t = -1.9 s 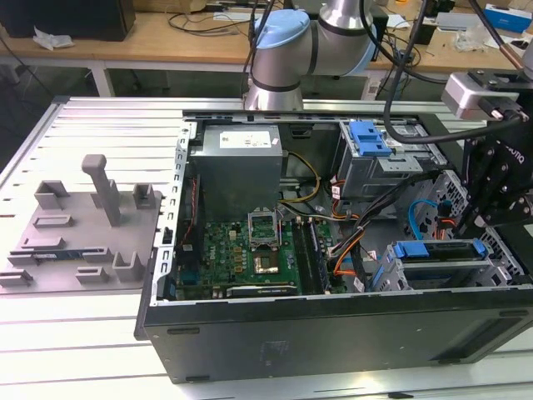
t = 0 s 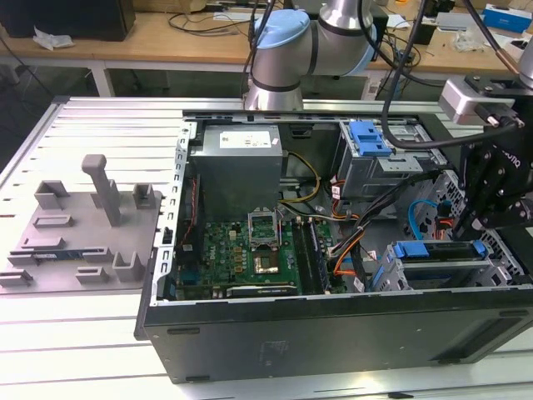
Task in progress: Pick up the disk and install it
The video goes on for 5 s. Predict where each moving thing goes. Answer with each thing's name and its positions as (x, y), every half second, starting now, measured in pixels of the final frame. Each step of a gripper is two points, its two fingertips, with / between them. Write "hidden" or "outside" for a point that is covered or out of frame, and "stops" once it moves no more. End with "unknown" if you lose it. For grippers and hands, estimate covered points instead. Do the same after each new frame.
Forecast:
gripper: (464, 232)/(466, 236) (463, 233)/(466, 237) (462, 234)/(464, 238) (461, 235)/(463, 240) (460, 237)/(462, 241) (459, 239)/(461, 243) (458, 236)/(463, 245) (466, 221)/(474, 234) stops

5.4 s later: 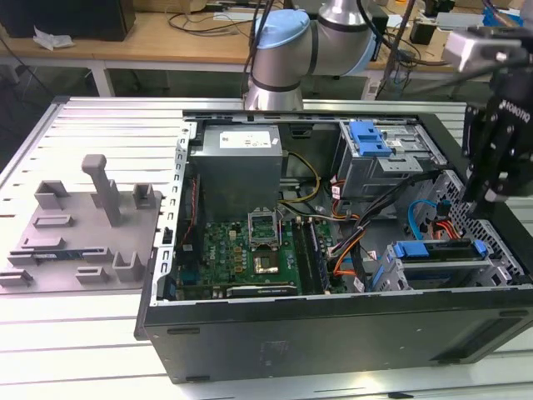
gripper: (469, 206)/(478, 218) (470, 192)/(480, 202) (462, 190)/(472, 199) (449, 190)/(459, 198) (445, 193)/(455, 201) (443, 197)/(453, 205) (442, 199)/(451, 207) (441, 201)/(451, 209) (441, 204)/(451, 211) (442, 207)/(447, 212) (442, 209)/(444, 211)

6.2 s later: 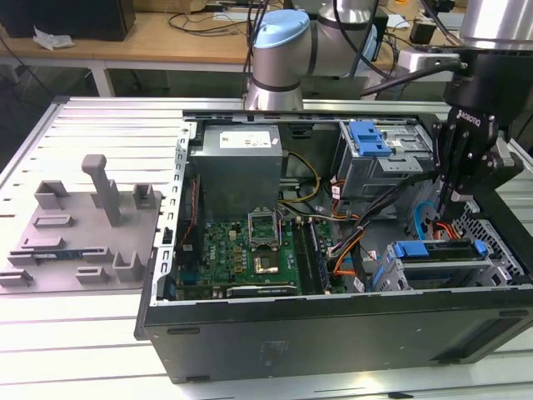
gripper: (448, 213)/(451, 216) (442, 210)/(444, 213) (440, 209)/(442, 212) (442, 216)/(444, 219) (444, 221)/(446, 225) (444, 223)/(446, 227) (444, 224)/(446, 228) (444, 224)/(446, 229) (444, 225)/(446, 229) (445, 228)/(447, 232) (445, 230)/(447, 234)

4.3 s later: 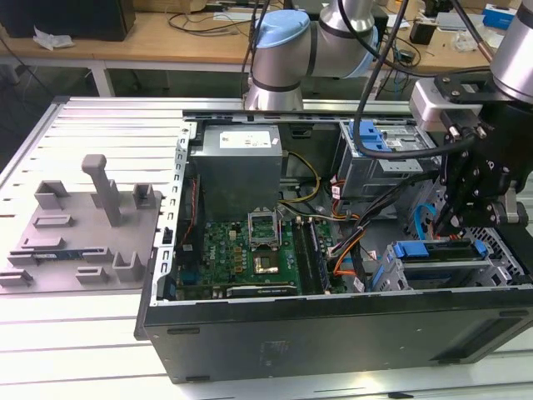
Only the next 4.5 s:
gripper: (445, 227)/(447, 231) (445, 229)/(447, 233) (446, 231)/(448, 236) (447, 233)/(449, 238) (447, 235)/(449, 239) (446, 237)/(448, 241) (444, 239)/(446, 243) (443, 239)/(445, 244) (446, 229)/(450, 239) (455, 215)/(455, 216)

